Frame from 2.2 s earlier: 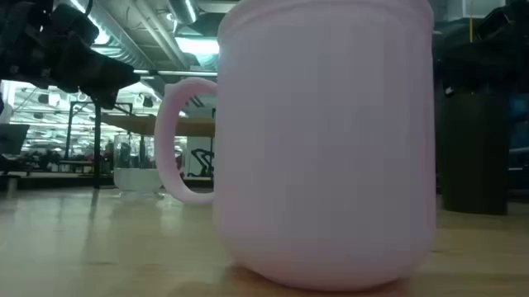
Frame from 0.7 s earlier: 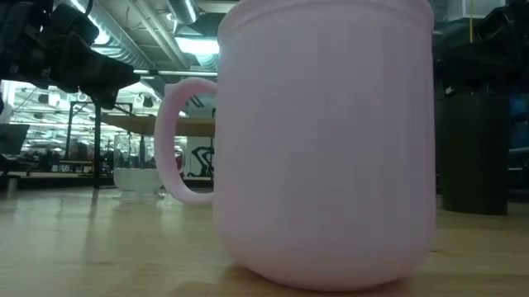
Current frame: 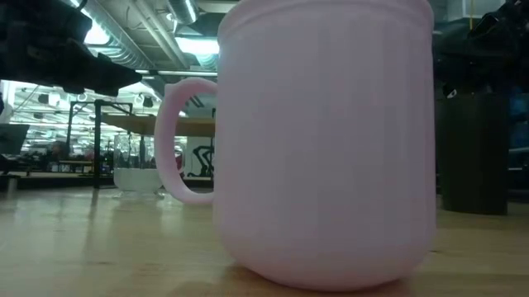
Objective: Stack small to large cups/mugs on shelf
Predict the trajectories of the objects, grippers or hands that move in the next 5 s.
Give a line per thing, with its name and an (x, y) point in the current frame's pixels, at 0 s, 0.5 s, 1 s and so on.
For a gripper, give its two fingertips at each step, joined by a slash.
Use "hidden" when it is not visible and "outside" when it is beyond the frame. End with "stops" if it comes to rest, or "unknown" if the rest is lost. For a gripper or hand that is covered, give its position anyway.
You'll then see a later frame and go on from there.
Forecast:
robot's left gripper: (140, 77)/(134, 75) (144, 55)/(138, 49) (146, 44)/(142, 39) (156, 18)/(155, 10) (177, 8)/outside (186, 29)/(186, 17) (165, 84)/(171, 76) (163, 86)/(170, 76) (162, 99)/(171, 91) (130, 124)/(141, 121) (125, 127)/(137, 125)
robot's right gripper: (439, 43)/(427, 59) (440, 31)/(427, 46) outside outside/(436, 8) (453, 25)/(444, 51) (457, 59)/(450, 79) stops

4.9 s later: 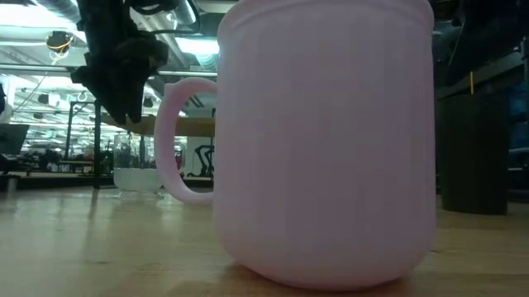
clear glass mug with frosted base: (138, 164) (138, 164) (139, 161) (141, 156) (160, 114) (167, 81) (169, 96) (165, 98) stops
robot's left gripper: (125, 125)/(137, 123) (124, 145)/(136, 146) (123, 159)/(133, 162) (130, 158)/(131, 158) (160, 54)/(160, 54) (156, 75)/(156, 75) (159, 105)/(159, 105) (153, 105)/(155, 105) (151, 97)/(156, 98) (171, 41)/(176, 37) outside

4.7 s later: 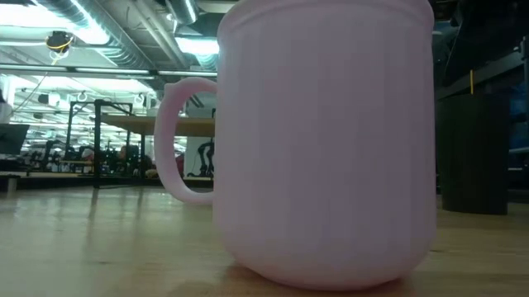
robot's left gripper: (166, 6)/outside outside outside (29, 37)/outside outside outside outside outside (27, 150)/outside (81, 130)/(40, 127) (13, 93)/outside
robot's right gripper: (453, 61)/(446, 79) (455, 59)/(451, 79) (455, 59)/(451, 79) (455, 59)/(450, 79) (454, 58)/(449, 78) (451, 56)/(447, 77) (451, 56)/(447, 77) (451, 56)/(447, 77) (444, 58)/(441, 77) stops

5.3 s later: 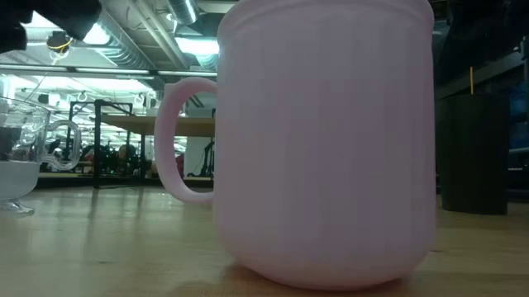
clear glass mug with frosted base: (23, 153) (23, 153) (22, 149) (80, 105) (178, 34) (168, 65) (137, 74) (141, 91) (143, 95) stops
robot's left gripper: outside outside outside (80, 52)/(80, 52) (173, 40)/(173, 40) (163, 68)/(163, 68) (138, 77)/(138, 77) (142, 92)/(142, 92) (143, 97)/(143, 97) (144, 97)/(144, 97) (152, 65)/(153, 64)

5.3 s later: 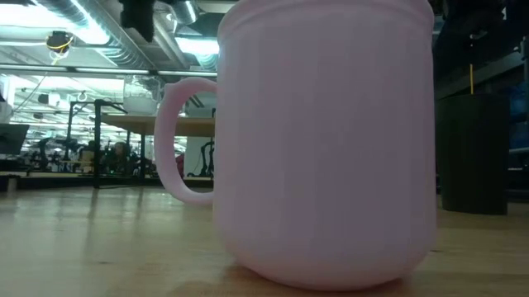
robot's left gripper: (150, 42)/(151, 37) (115, 82)/(115, 80) (129, 92)/(129, 92) (140, 90)/(141, 90) (130, 77)/(131, 73) (137, 41)/(135, 32) (147, 61)/(144, 51) (150, 59)/(146, 49) stops
robot's right gripper: (436, 50)/(433, 71) (436, 50)/(433, 71) (436, 50)/(433, 71) (436, 50)/(433, 71) (435, 50)/(432, 71) (398, 16)/(395, 44) (354, 3)/(350, 33) (312, 50)/(308, 70) (294, 121)/(292, 129) (290, 109)/(285, 122) (293, 96)/(282, 113)

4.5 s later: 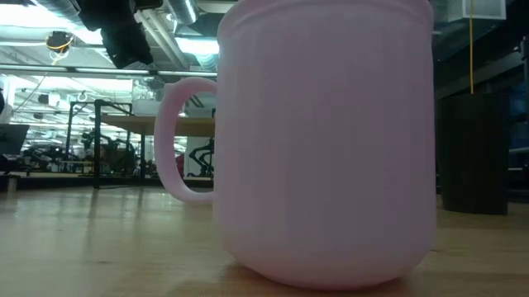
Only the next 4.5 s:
robot's right gripper: (290, 109)/(285, 122) (293, 96)/(282, 113) (293, 141)/(283, 146) (290, 147)/(288, 147) (304, 127)/(303, 128) (342, 137)/(341, 136) (356, 131)/(346, 130) (360, 130)/(347, 130) (354, 119)/(341, 119) (347, 119)/(334, 119)

